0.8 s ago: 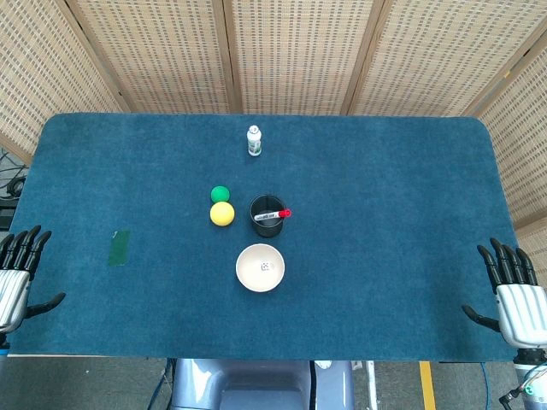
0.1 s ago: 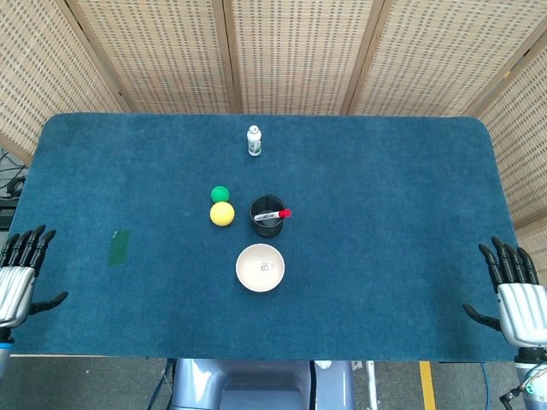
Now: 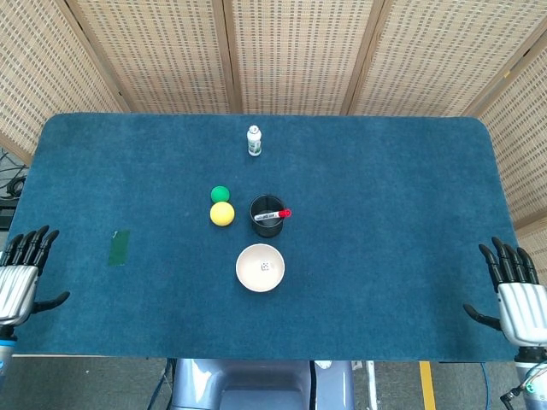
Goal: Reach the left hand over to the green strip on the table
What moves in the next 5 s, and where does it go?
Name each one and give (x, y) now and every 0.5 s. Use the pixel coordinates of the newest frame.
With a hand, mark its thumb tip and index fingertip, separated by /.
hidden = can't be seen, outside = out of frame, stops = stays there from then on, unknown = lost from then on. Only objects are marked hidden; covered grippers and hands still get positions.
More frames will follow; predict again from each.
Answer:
left robot hand: (69, 293)/(59, 231) (84, 262)/(80, 222) (98, 237)/(99, 216) (107, 237)/(109, 222) (112, 240)/(114, 226) (115, 243)/(117, 229) (117, 246)/(119, 233) (115, 244)/(117, 231) stops

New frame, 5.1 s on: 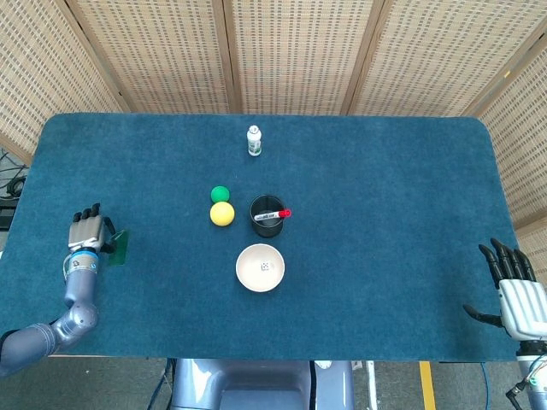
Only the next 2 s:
green tape strip: (119, 248) (119, 248) (119, 247) (117, 256) (110, 269)
left robot hand: (115, 241)/(115, 234) (115, 240)/(114, 235) (116, 239)/(115, 236) (118, 253)/(117, 249) (103, 269)/(104, 266)

